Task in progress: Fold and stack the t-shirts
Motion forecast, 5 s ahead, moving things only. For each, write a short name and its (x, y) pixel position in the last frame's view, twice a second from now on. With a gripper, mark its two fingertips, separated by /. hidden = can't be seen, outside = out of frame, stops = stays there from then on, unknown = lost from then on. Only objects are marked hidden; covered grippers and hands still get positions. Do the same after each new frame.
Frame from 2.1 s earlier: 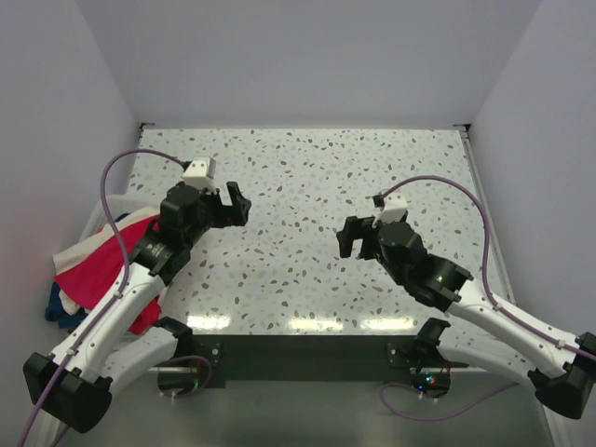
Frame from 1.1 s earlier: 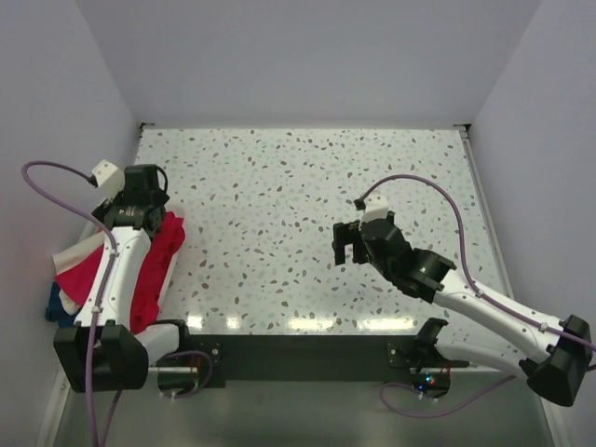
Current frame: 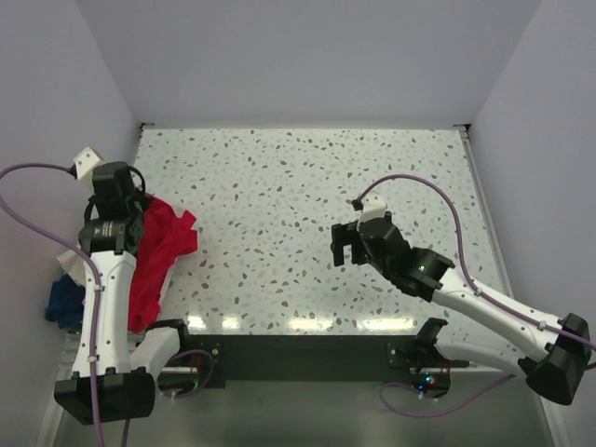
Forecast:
red t-shirt: (147, 253) (154, 229) (156, 211) (147, 217) (153, 231) (155, 235) (155, 235) (155, 233) (156, 229) stops
cream t-shirt: (105, 246) (117, 223) (128, 202) hidden hidden hidden hidden hidden hidden hidden hidden
robot's left gripper: (135, 197)/(135, 197) (168, 150)/(168, 150) (114, 147)/(114, 147) (66, 163)/(66, 163) (93, 221)/(105, 207) (107, 219)/(130, 194) (110, 237)/(131, 213) (120, 228)/(123, 225) (105, 196)/(106, 195) (109, 199)/(109, 198) (123, 198)/(124, 197)
robot's right gripper: (331, 245)/(363, 236) (327, 231)/(360, 223) (325, 233)/(357, 225) (321, 236)/(353, 227) (319, 241)/(350, 231) (319, 245)/(349, 235) (319, 251)/(348, 241) (318, 251)/(348, 241) (318, 250)/(348, 239) (282, 250)/(307, 235) (190, 250)/(211, 229)

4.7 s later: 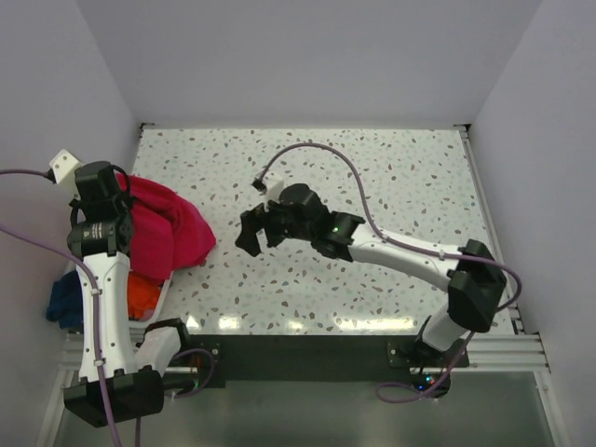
red t-shirt: (158, 228) (160, 226) (160, 225) (162, 226) (166, 226) (173, 224) (181, 219) (189, 212) (199, 204) (211, 198) (221, 196)
cream t-shirt: hidden (129, 237) (129, 237) (132, 238) (137, 239) (140, 236) (141, 232) (143, 230) (147, 227) (151, 221) (142, 223)
robot's left gripper: (113, 199)/(114, 198) (125, 197)/(126, 196) (126, 197)/(127, 196) (125, 198)/(127, 195) (112, 208)/(135, 183) (115, 232)/(138, 204) (126, 242)/(145, 218) (131, 239)/(151, 209) (114, 224)/(134, 193) (121, 230)/(138, 200) (135, 244)/(139, 235)
robot's right gripper: (237, 243)/(259, 225) (177, 253)/(197, 232) (164, 250)/(182, 232) (165, 248)/(166, 247) (176, 226)/(176, 226) (193, 189)/(193, 189) (207, 174)/(207, 174) (227, 164)/(227, 164) (242, 151)/(242, 151) (255, 147)/(255, 147) (256, 141)/(256, 141)

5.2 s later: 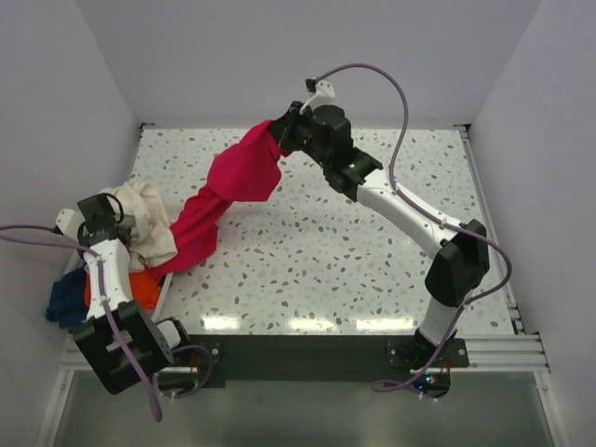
red t-shirt: (226, 195) (266, 174) (335, 154) (330, 158) (319, 152) (316, 191) (316, 216) (318, 214) (317, 207) (308, 190) (299, 171)
cream t-shirt: (138, 224) (136, 226) (138, 227) (136, 229) (130, 232) (127, 230) stops
robot's left gripper: (118, 248)/(118, 247) (109, 245)/(109, 245) (85, 240)/(96, 209) (115, 181)/(135, 155) (218, 178)/(241, 167) (236, 216)/(258, 207) (268, 238)/(291, 236) (308, 258)/(331, 262) (318, 256)/(318, 256) (238, 186)/(238, 186) (193, 128)/(193, 128)
robot's right gripper: (269, 124)/(269, 124) (314, 81)/(314, 81) (332, 91)/(332, 91) (332, 101)/(332, 101) (355, 45)/(355, 45) (353, 122)/(353, 122) (363, 138)/(363, 138) (369, 153)/(369, 153) (371, 151)/(371, 151) (403, 139)/(403, 139) (421, 138)/(421, 138)

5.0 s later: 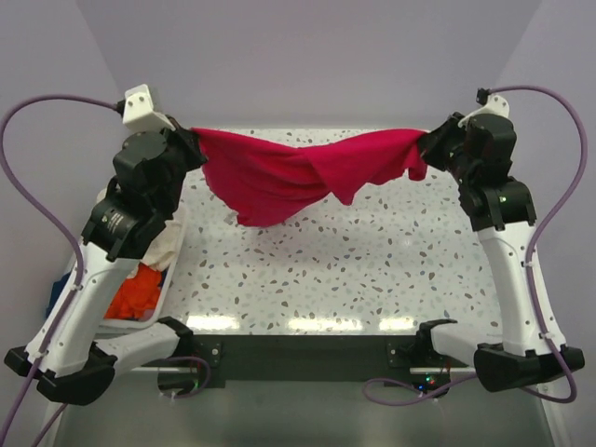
red t-shirt: (300, 169) (282, 209) (278, 215) (277, 213) (276, 211) (310, 193) (310, 195) (310, 195) (310, 195) (310, 195) (312, 188)
robot's left gripper: (195, 132)/(195, 132) (225, 137)/(225, 137) (225, 144)/(225, 144) (223, 147)/(223, 147) (222, 149)/(222, 149) (218, 166)/(218, 166) (218, 181)/(218, 181) (219, 186)/(219, 186) (219, 195)/(219, 195) (220, 196)/(220, 196) (214, 190)/(214, 190)
robot's right gripper: (421, 137)/(421, 137) (384, 183)/(400, 190) (302, 234)/(317, 229) (287, 252)/(297, 247) (302, 242)/(302, 242) (362, 115)/(362, 115) (355, 151)/(374, 152) (382, 194)/(400, 199) (370, 206)/(385, 212) (373, 215)/(379, 217) (395, 184)/(395, 184)

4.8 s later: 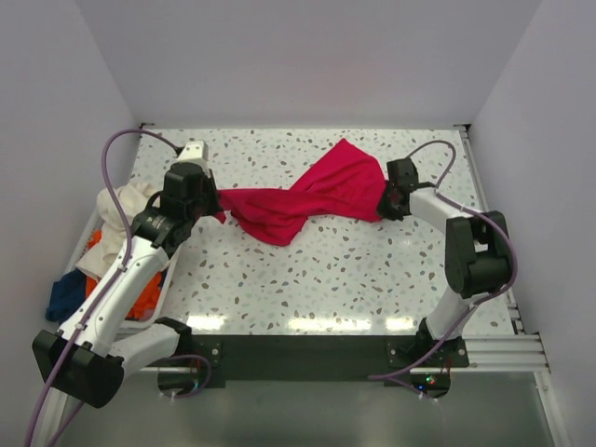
red t-shirt: (310, 195) (314, 177) (315, 183) (305, 136) (272, 75) (293, 170) (301, 181) (304, 187) stops
cream t-shirt: (126, 229) (126, 229) (126, 229) (126, 229) (126, 229) (126, 229) (126, 229) (121, 231) stops
robot's left gripper: (218, 195)/(218, 195) (199, 161)/(199, 161) (151, 90)/(151, 90) (225, 31)/(225, 31) (169, 14)/(169, 14) (215, 212)/(215, 212) (220, 242)/(220, 242) (203, 245)/(216, 236) (189, 245)/(203, 232) (202, 249)/(217, 239) (211, 253)/(220, 248)
robot's right gripper: (380, 214)/(380, 214) (443, 128)/(443, 128) (489, 88)/(489, 88) (406, 64)/(406, 64) (424, 61)/(424, 61) (398, 208)/(398, 208) (414, 230)/(414, 230) (415, 226)/(420, 230) (414, 221)/(420, 226) (381, 217)/(388, 221) (370, 218)/(378, 221)

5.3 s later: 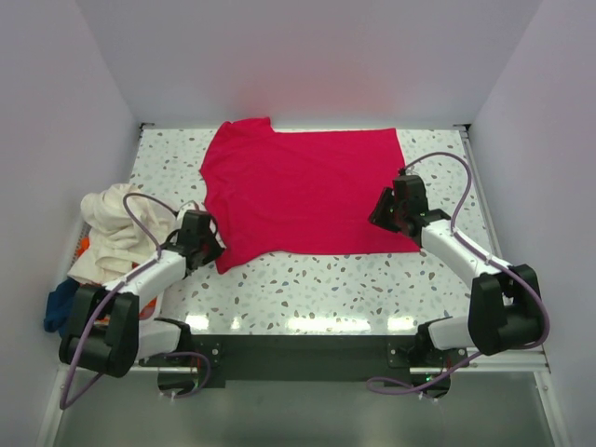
robot's left gripper: (219, 251)/(219, 251) (233, 235)/(233, 235) (267, 248)/(267, 248) (259, 279)/(259, 279) (238, 297)/(238, 297) (228, 284)/(234, 282) (214, 242)/(224, 236) (214, 241)/(219, 238) (201, 242)/(207, 238) (211, 240)/(228, 230) (212, 291)/(229, 280)
robot's right gripper: (370, 217)/(377, 220) (368, 216)/(375, 219) (368, 217)/(375, 220) (368, 218)/(376, 221) (369, 218)/(376, 221) (376, 222)/(385, 225) (384, 222)/(396, 227) (390, 222)/(402, 228) (394, 226)/(405, 232) (401, 235)/(411, 242) (400, 241)/(410, 249)

